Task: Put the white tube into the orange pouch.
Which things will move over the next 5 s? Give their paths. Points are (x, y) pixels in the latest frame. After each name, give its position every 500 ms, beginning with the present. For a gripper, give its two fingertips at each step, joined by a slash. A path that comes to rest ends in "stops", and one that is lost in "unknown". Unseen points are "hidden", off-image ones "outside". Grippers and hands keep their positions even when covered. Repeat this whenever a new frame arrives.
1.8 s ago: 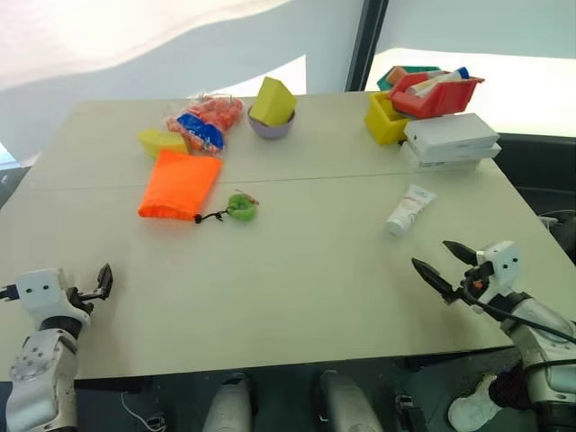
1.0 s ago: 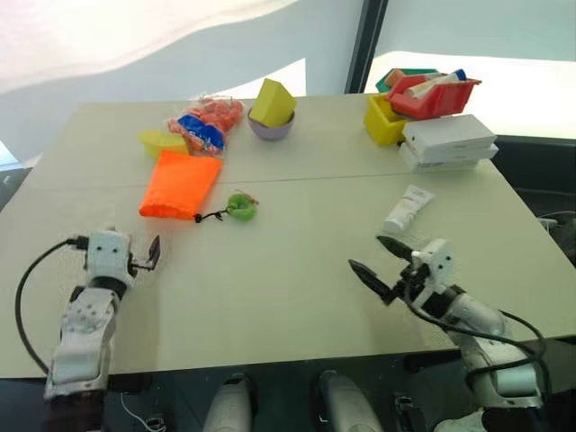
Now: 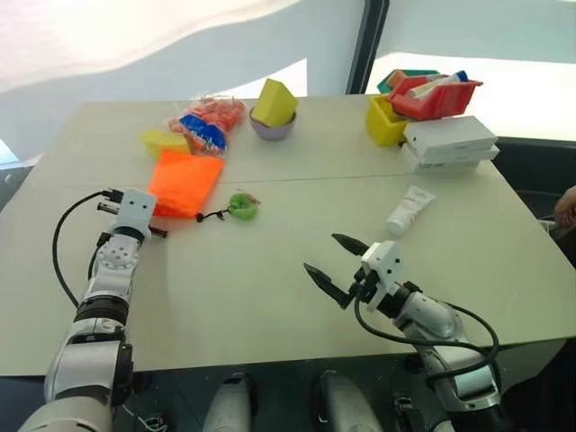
orange drawstring pouch: (182, 185) (192, 196) (199, 207) (203, 220) (207, 223) (208, 223) (207, 220) (205, 219) (208, 220) (214, 222) (215, 228)
white tube: (409, 210) (409, 210) (409, 210) (407, 210) (406, 209) (335, 237) (264, 262) (243, 265) (244, 259) (251, 250) (241, 240)
left gripper: (142, 212)/(155, 215) (178, 218)/(186, 220) (187, 231)/(192, 233) (177, 248)/(181, 249) (186, 247)/(190, 250) (192, 242)/(196, 245) (192, 236)/(195, 239) (194, 235)/(197, 238) (205, 239)/(208, 242) (219, 245)/(223, 248) (235, 257)/(239, 260)
right gripper: (303, 263)/(331, 235) (333, 235)/(365, 214) (359, 222)/(391, 211) (382, 221)/(411, 219) (394, 223)/(413, 223) (337, 253)/(352, 241) (274, 279)/(287, 258) (253, 283)/(265, 261) (251, 276)/(264, 256) (254, 266)/(269, 247) (245, 255)/(259, 237)

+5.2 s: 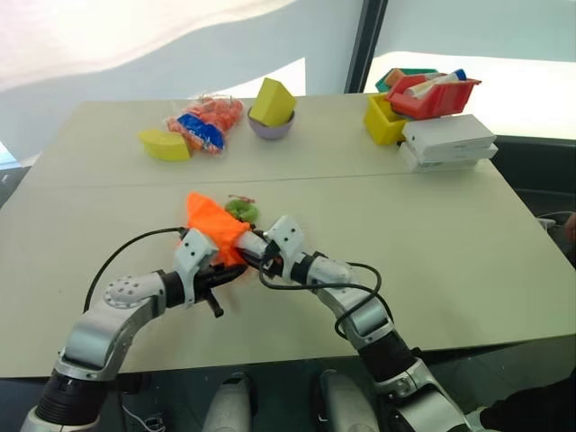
orange drawstring pouch: (215, 231) (220, 233) (221, 232) (227, 229) (226, 230) (226, 232) (211, 235) (202, 240) (191, 244) (195, 236) (198, 228)
white tube: (235, 235) (239, 234) (232, 229) (236, 230) (233, 230) (230, 230) (219, 231) (212, 234) (201, 241) (204, 236) (206, 231)
left gripper: (244, 264)/(248, 267) (253, 262)/(256, 266) (264, 262)/(267, 266) (251, 257)/(255, 260) (252, 252)/(255, 256) (253, 248)/(256, 251) (237, 251)/(240, 254) (217, 249)/(220, 252) (194, 248)/(196, 251) (209, 252)/(211, 256) (224, 257)/(226, 260)
right gripper: (240, 251)/(253, 231) (246, 250)/(259, 230) (240, 243)/(253, 225) (240, 245)/(258, 211) (250, 248)/(261, 229) (260, 251)/(264, 248) (257, 247)/(260, 244) (259, 248)/(262, 246) (257, 250)/(260, 247) (241, 255)/(244, 252) (225, 261)/(228, 257)

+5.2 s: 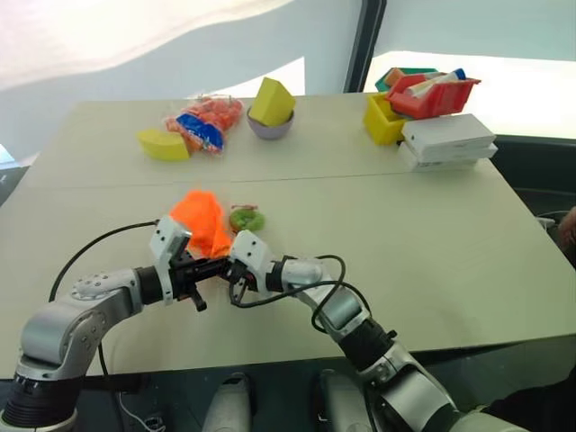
orange drawstring pouch: (200, 225) (209, 225) (202, 229) (201, 230) (202, 232) (201, 233) (199, 233) (202, 233) (215, 231) (221, 232) (221, 231)
white tube: (207, 229) (216, 229) (215, 229) (213, 229) (214, 229) (214, 229) (212, 229) (216, 227) (225, 224) (231, 222) (231, 221)
green plush charm: (247, 220) (250, 220) (249, 220) (249, 219) (250, 219) (248, 219) (245, 218) (267, 212) (298, 208) (301, 203) (299, 201)
left gripper: (229, 258)/(232, 262) (219, 263)/(221, 266) (198, 257)/(200, 260) (196, 255)/(199, 259) (206, 267)/(209, 270) (206, 268)/(216, 276) (190, 256)/(213, 272) (185, 237)/(205, 252) (216, 214)/(232, 237) (253, 209)/(262, 241) (271, 212)/(273, 244)
right gripper: (219, 264)/(221, 259) (228, 258)/(231, 254) (238, 253)/(240, 250) (227, 258)/(230, 255) (231, 255)/(235, 250) (236, 247)/(242, 235) (242, 234)/(250, 212) (268, 223)/(272, 217) (300, 221)/(305, 216) (304, 216)/(309, 211) (304, 214)/(308, 209)

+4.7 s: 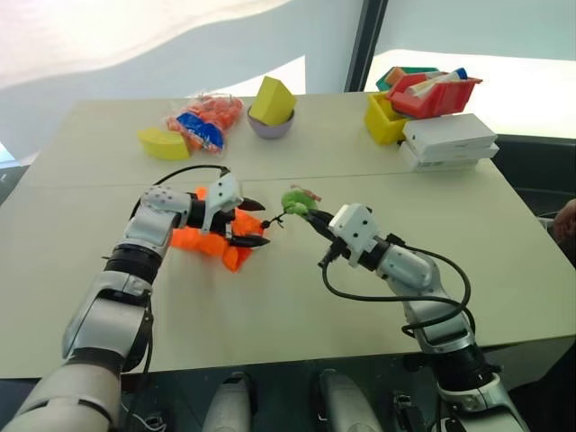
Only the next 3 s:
white tube: (230, 221) (232, 221) (232, 222) (231, 223) (222, 230) stops
green plush charm: (299, 202) (300, 200) (300, 200) (300, 199) (318, 201) (313, 205) (314, 239)
left gripper: (266, 209)/(271, 241) (274, 214)/(275, 246) (271, 220)/(273, 237) (269, 225)/(271, 233) (249, 240)/(250, 248) (242, 247)/(245, 266) (177, 203)/(202, 221)
right gripper: (303, 214)/(308, 210) (304, 213)/(309, 209) (304, 213)/(309, 208) (304, 212)/(309, 207) (324, 205)/(328, 201) (320, 213)/(329, 201) (311, 251)/(329, 218)

